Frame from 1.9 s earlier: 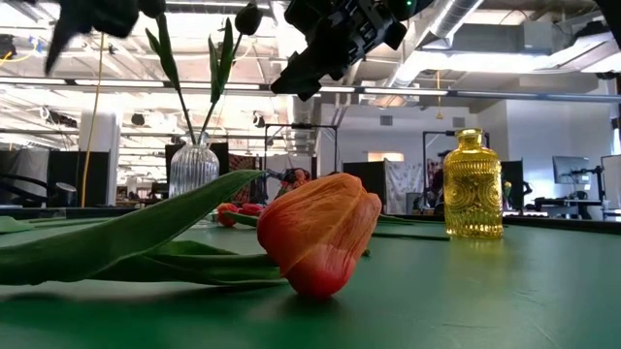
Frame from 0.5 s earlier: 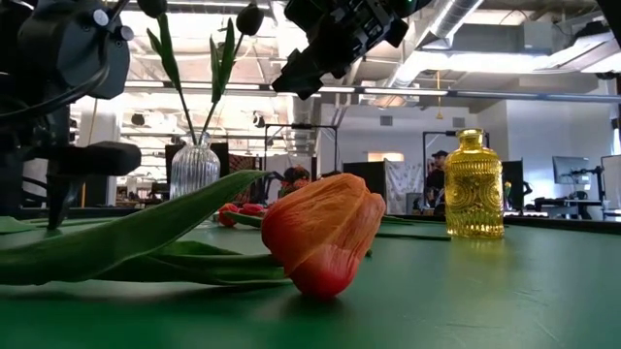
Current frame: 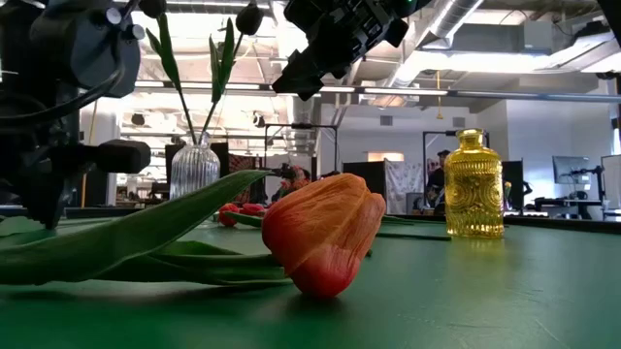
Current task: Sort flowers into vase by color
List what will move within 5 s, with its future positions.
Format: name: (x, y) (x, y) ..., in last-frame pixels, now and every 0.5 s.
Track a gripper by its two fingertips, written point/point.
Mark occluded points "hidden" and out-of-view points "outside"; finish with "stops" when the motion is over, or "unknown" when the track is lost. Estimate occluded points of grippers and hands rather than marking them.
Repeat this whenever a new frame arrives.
dark purple tulip: (37, 227) (72, 151) hidden hidden hidden hidden hidden (210, 14) (208, 25) (198, 34) (196, 48)
robot's left gripper: (47, 228)/(45, 228) (81, 171)/(81, 171) outside outside outside outside outside (213, 8)/(213, 8) (207, 17)/(207, 17) (197, 16)/(197, 16) (196, 39)/(196, 39)

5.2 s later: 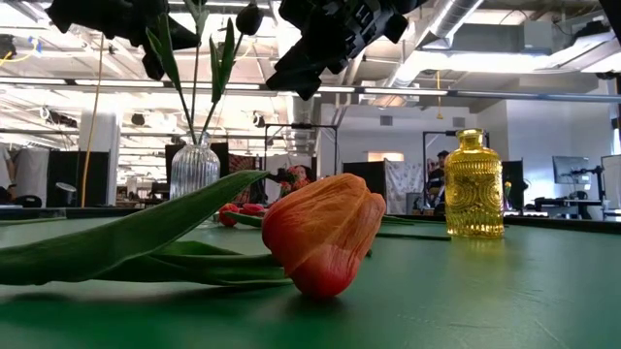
dark purple tulip: (198, 52) (201, 56) (207, 69) (206, 76) (200, 79) (200, 86) (200, 96) (200, 105) stops
robot's left gripper: (199, 41)/(199, 41) (204, 42)/(204, 42) (210, 47)/(210, 47) (209, 59)/(209, 59) (200, 69)/(200, 69) (204, 71)/(200, 64) (194, 63)/(186, 55) (171, 62)/(158, 58) (171, 32)/(163, 26) (197, 3)/outside (200, 8)/outside
robot's right gripper: (280, 69)/(271, 86) (280, 70)/(271, 86) (280, 70)/(271, 86) (280, 70)/(271, 86) (280, 71)/(271, 87) (280, 71)/(271, 87) (280, 73)/(272, 89) (280, 74)/(271, 89) (282, 61)/(280, 80) (307, 116)/(320, 130) (366, 156)/(373, 160)

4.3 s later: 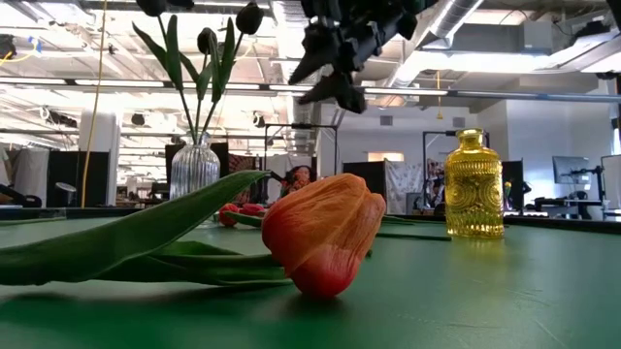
orange-red tulip: (404, 221) (404, 221) (404, 221) (404, 221) (404, 221) (407, 215) (403, 160) (402, 62) (425, 33) (434, 39) (431, 55)
robot's left gripper: (191, 7)/outside (200, 6)/outside (200, 8)/outside (199, 12)/(199, 1) (194, 17)/(193, 7) (193, 18)/(191, 8) (193, 13)/(190, 3) outside outside outside outside
robot's right gripper: (289, 83)/(299, 103) (338, 140)/(349, 149) (390, 184)/(395, 186) (423, 222)/(423, 220) (423, 225)/(423, 223) (430, 220)/(430, 220) (412, 171)/(412, 171) (396, 63)/(396, 63) (423, 10)/(423, 10) (431, 39)/(431, 39) (427, 66)/(428, 67)

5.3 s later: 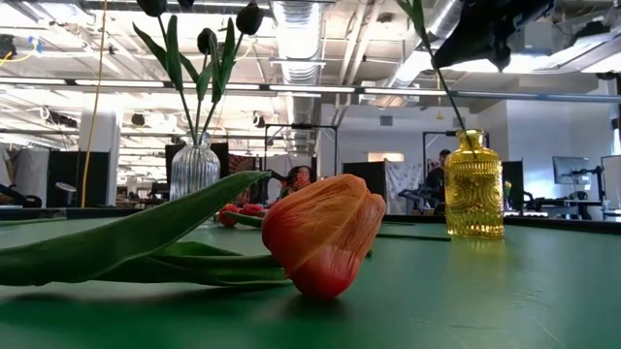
orange-red tulip: (435, 62) (448, 77) (461, 86) (458, 89) (458, 89) (458, 89) (454, 90) (447, 92) stops
orange-red tulip: (325, 227) (325, 227) (325, 227) (325, 227) (325, 227) (325, 227) (325, 227) (325, 227) (324, 223) (317, 207) (303, 190)
yellow glass vase: (474, 187) (474, 187) (472, 187) (472, 187) (472, 187) (472, 187) (466, 187) (457, 188) stops
robot's left gripper: outside outside outside outside (213, 8)/outside stops
robot's right gripper: (430, 65)/(431, 68) (439, 67)/(441, 76) (460, 50)/(459, 69) (465, 54)/(468, 65) (574, 62)/(564, 86) (527, 116)/(509, 134) (443, 207)/(438, 209) (411, 244)/(417, 243) (425, 255)/(427, 254) (407, 200)/(408, 200) (379, 111)/(379, 111)

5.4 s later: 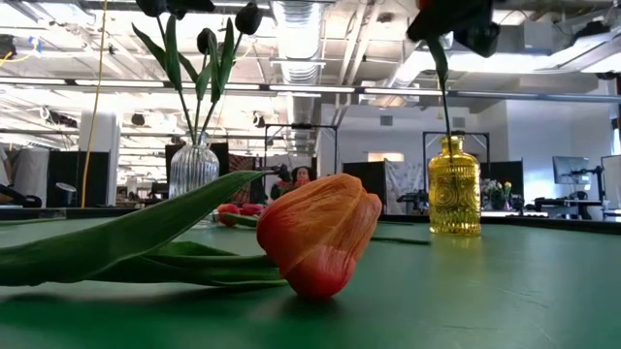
orange-red tulip: (315, 229) (315, 229) (315, 229) (315, 229) (315, 229) (315, 229) (315, 229) (318, 229) (342, 192) (349, 176) (352, 168)
orange-red tulip: (283, 222) (283, 222) (283, 222) (283, 222) (283, 222) (283, 222) (283, 222) (283, 220) (297, 201) (304, 195) (308, 193)
robot's right gripper: (410, 43)/(410, 43) (464, 116)/(463, 120) (416, 195)/(417, 196) (373, 201)/(382, 205) (342, 187)/(354, 192) (311, 211)/(326, 212) (306, 237)/(319, 236) (326, 256)/(332, 256) (351, 218)/(351, 218) (352, 140)/(352, 140) (351, 123)/(352, 123)

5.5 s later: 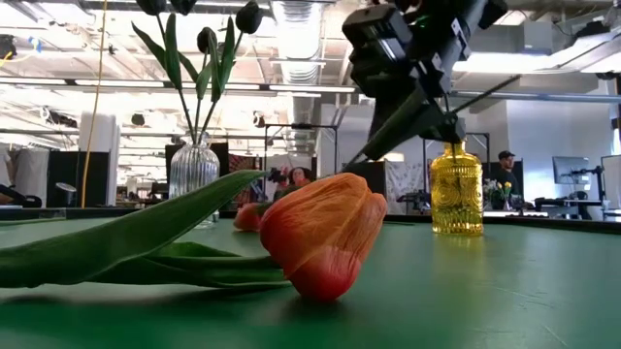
orange-red tulip: (354, 159) (342, 151) (323, 137) (300, 103) hidden hidden hidden hidden hidden hidden hidden
orange-red tulip: (312, 192) (314, 177) (311, 169) (303, 161) hidden hidden hidden hidden hidden hidden hidden
robot's right gripper: (372, 157)/(372, 157) (364, 142)/(364, 143) (369, 130)/(369, 131) (362, 69)/(362, 70) outside outside outside outside outside outside outside

